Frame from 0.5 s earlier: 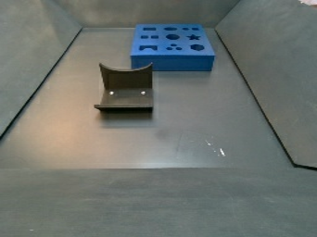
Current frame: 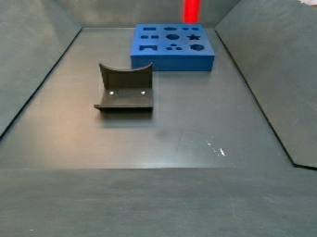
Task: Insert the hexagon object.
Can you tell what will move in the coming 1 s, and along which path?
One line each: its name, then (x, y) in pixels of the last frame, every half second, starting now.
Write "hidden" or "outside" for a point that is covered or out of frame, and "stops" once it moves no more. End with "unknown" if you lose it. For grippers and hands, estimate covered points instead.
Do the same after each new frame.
red hexagonal peg: (192, 5) (202, 21) (201, 26)

